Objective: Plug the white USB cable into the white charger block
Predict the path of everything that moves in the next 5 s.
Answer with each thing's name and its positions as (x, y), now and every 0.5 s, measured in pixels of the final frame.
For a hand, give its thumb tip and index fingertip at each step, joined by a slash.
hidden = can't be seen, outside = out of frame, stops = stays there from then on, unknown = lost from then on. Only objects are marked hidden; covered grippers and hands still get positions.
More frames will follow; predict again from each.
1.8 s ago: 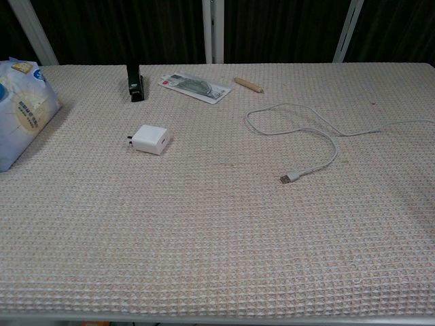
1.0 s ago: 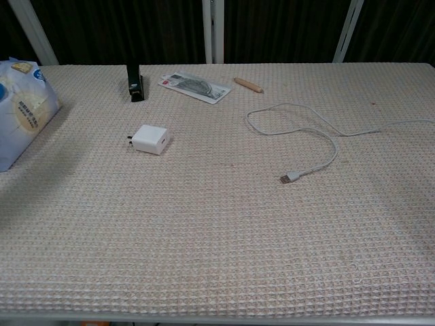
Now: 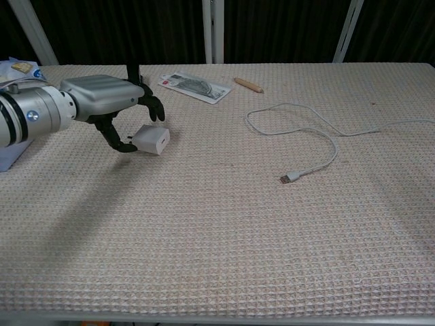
white charger block: (150, 139) (150, 139) (150, 139) (139, 134) (104, 124) (85, 120) (83, 122) (82, 123) (83, 124) (84, 123) (102, 111)
left robot hand: (135, 148)/(154, 120) (140, 150)/(156, 124) (141, 149)/(153, 125) (131, 145)/(138, 121) (97, 136)/(101, 110) (79, 133)/(82, 106) (77, 135)/(80, 107) (76, 136)/(79, 108) (77, 137)/(80, 109) (78, 137)/(81, 109) (96, 124)/(98, 97)
right robot hand: outside outside outside (434, 98)/(429, 75) (370, 134)/(359, 120) (318, 167)/(301, 158) (304, 178)/(285, 167) (298, 182)/(282, 172) (297, 181)/(283, 173) (296, 178)/(285, 171) (290, 151)/(281, 144)

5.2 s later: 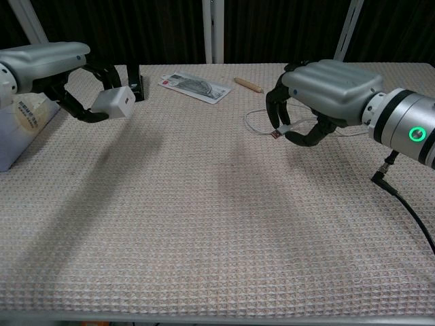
white charger block: (113, 103) (147, 84) (160, 67) (162, 62) (163, 60) (166, 59) (168, 60) (170, 60) (171, 60) (172, 64) (168, 66)
white USB cable: (315, 122) (308, 108) (300, 105) (296, 104) (294, 103) (291, 103) (291, 103) stops
left robot hand: (107, 115)/(109, 90) (144, 97)/(133, 76) (158, 81)/(139, 64) (161, 76)/(142, 56) (163, 74)/(146, 52) (166, 74)/(151, 50) (168, 74)/(153, 50) (170, 73)/(156, 49) (173, 73)/(159, 49) (175, 76)/(161, 52) (174, 78)/(158, 54)
right robot hand: (286, 134)/(277, 127) (249, 79)/(241, 71) (220, 69)/(213, 58) (210, 64)/(206, 55) (203, 63)/(201, 53) (197, 62)/(196, 52) (195, 61)/(194, 51) (193, 63)/(193, 52) (194, 65)/(194, 54) (192, 67)/(192, 56) (187, 77)/(190, 55)

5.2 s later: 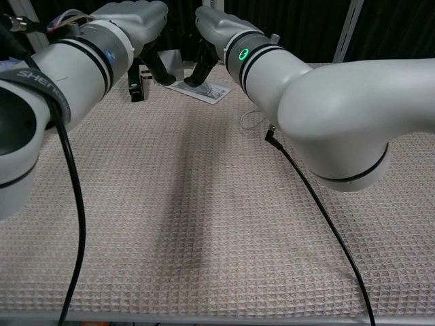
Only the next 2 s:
white charger block: (166, 67) (147, 94) (147, 122) (147, 128) (147, 128)
white USB cable: (287, 105) (284, 110) (285, 120) (287, 125) (287, 126)
left robot hand: (174, 79)/(157, 54) (154, 105)/(145, 81) (141, 119)/(138, 95) (53, 86)/(53, 54) outside
right robot hand: (185, 81)/(190, 55) (248, 72)/(250, 21) (334, 66)/(329, 5) outside outside

